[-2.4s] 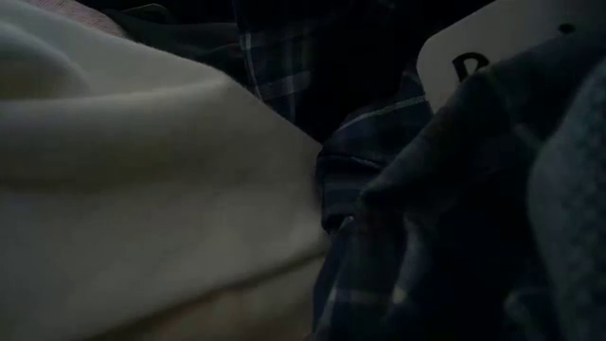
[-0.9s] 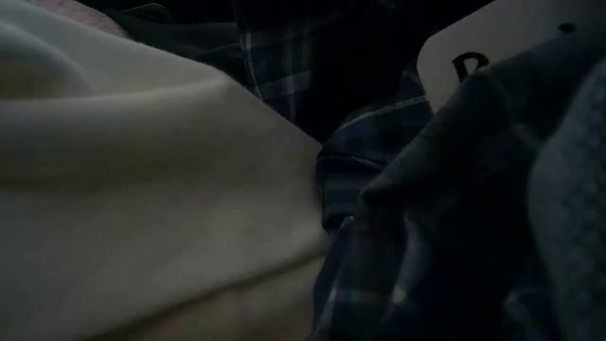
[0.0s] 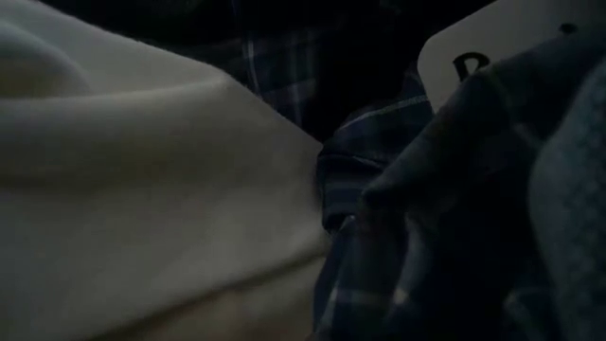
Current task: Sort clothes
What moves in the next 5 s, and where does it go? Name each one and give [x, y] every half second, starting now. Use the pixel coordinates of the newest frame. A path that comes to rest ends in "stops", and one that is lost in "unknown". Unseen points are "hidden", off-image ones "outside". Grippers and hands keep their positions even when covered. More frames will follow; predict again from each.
dark green garment: [189, 53] [189, 55] [189, 49] [188, 43] [187, 37] stops

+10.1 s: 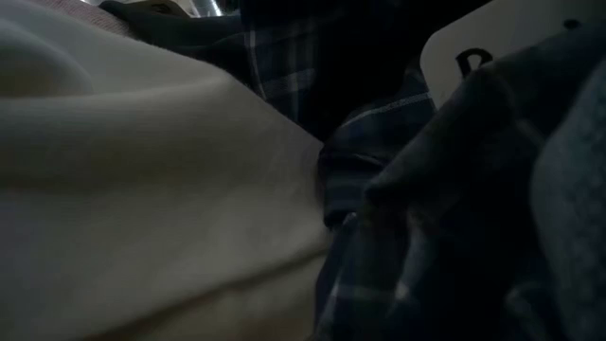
bright blue garment: hidden hidden hidden hidden [151, 3] [198, 6] stops

